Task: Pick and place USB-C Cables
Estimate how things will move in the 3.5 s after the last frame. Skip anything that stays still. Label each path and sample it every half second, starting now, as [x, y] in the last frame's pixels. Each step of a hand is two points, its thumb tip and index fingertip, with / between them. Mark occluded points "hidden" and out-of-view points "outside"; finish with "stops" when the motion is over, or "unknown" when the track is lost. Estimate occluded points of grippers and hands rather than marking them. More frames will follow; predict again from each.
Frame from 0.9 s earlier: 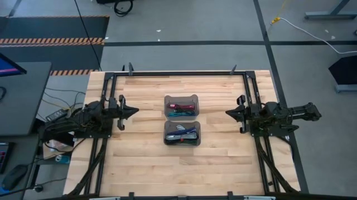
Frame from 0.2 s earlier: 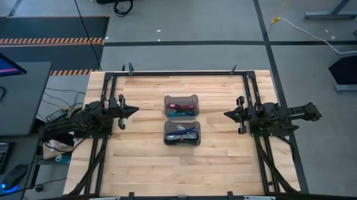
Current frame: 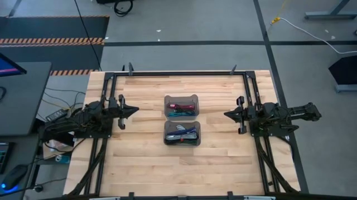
black-gloved hand: outside outside outside outside outside [4, 188]/[12, 177] [4, 177]/[12, 166] [11, 176]/[20, 168]

